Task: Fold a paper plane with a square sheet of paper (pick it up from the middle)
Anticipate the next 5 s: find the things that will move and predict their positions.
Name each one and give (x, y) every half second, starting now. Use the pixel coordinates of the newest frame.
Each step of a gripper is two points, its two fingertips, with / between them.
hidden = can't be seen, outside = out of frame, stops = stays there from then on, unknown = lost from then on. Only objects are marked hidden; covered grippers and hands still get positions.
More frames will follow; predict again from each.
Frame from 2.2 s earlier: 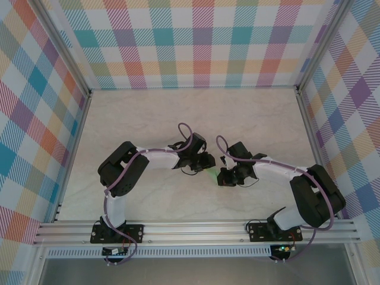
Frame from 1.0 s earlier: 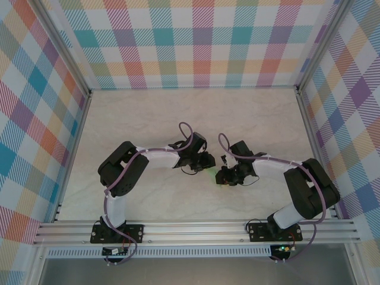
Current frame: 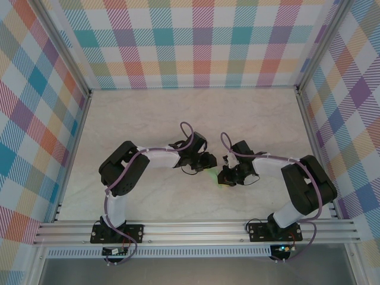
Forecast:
robot's right gripper: (218, 184)/(218, 184) (218, 184)/(219, 184) (217, 183)/(219, 184) (217, 177)/(219, 178) (212, 180)/(213, 180) (213, 182)/(213, 183) (214, 184)/(215, 184) (216, 188)/(217, 189) (215, 176)/(216, 177) stops

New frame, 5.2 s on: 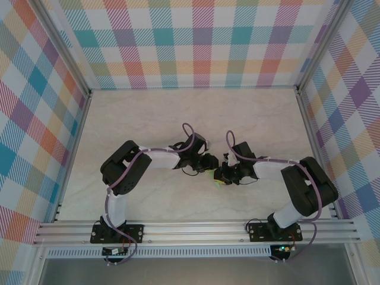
robot's left gripper: (213, 168)/(218, 167) (213, 168)/(218, 167) (213, 168)/(218, 167) (214, 168)/(218, 167) (215, 164)/(221, 162) (209, 165)/(213, 164) (210, 167)/(213, 166) (207, 159)/(210, 158) (201, 151)/(205, 149) (198, 141)/(202, 139) (210, 161)/(212, 161)
robot's right gripper: (213, 179)/(214, 180) (213, 184)/(215, 185) (217, 186)/(219, 187) (212, 179)/(214, 180) (213, 182)/(214, 182) stops

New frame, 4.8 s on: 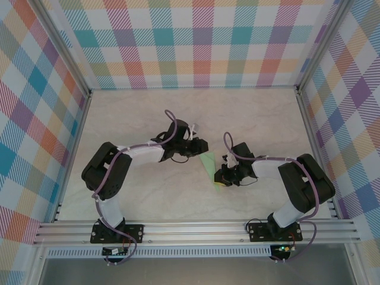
robot's left gripper: (206, 150)/(209, 149) (208, 163)/(210, 163) (208, 164)/(210, 163) (208, 164)/(209, 164) (208, 164)/(209, 164) (208, 164)/(210, 163) (197, 162)/(207, 160) (200, 167)/(212, 165) (202, 169)/(202, 169) (199, 166)/(199, 166) (198, 166)/(199, 166)
robot's right gripper: (214, 182)/(214, 183) (214, 182)/(215, 183) (206, 174)/(208, 175) (207, 180)/(209, 180) (212, 187)/(214, 187) (219, 190)/(221, 191) (226, 176)/(234, 178) (224, 176)/(232, 178) (219, 177)/(228, 180) (211, 174)/(220, 177) (208, 174)/(217, 177)

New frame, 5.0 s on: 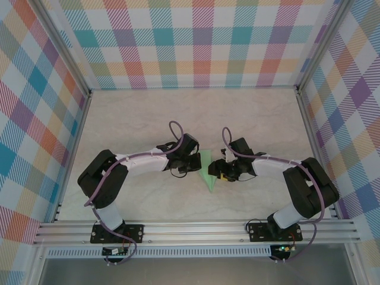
green paper plane: (206, 168) (206, 168) (206, 168) (207, 167) (208, 164) (208, 162) (208, 162) (208, 163) (205, 159) stops
robot's left gripper: (198, 166)/(199, 166) (199, 167)/(199, 167) (199, 166)/(199, 166) (199, 167)/(199, 167) (195, 169)/(199, 168) (171, 162)/(181, 158) (163, 166)/(173, 162) (164, 167)/(173, 163) (162, 166)/(172, 161) (158, 167)/(169, 163) (150, 164)/(163, 160)
robot's right gripper: (208, 174)/(217, 177) (205, 174)/(213, 177) (203, 174)/(211, 176) (204, 175)/(208, 176) (206, 175)/(207, 176) (209, 165)/(211, 165) (208, 170)/(211, 170) (208, 170)/(210, 170) (205, 164)/(206, 164) (203, 166)/(206, 165) (206, 150)/(217, 150)

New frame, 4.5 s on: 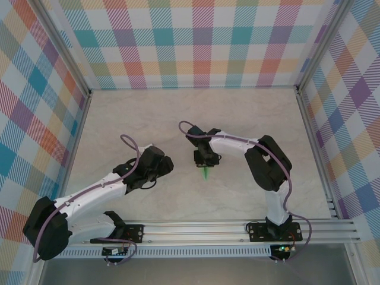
robot's left gripper: (158, 167)/(169, 163) (150, 164)/(163, 160) (118, 157)/(140, 149) (103, 157)/(125, 148) (107, 154)/(128, 148) (114, 149)/(135, 146) (119, 142)/(140, 140) (122, 141)/(142, 140) stops
robot's right gripper: (203, 166)/(206, 165) (207, 150)/(218, 150) (254, 148)/(274, 150) (248, 148)/(268, 147) (249, 138)/(267, 136) stops

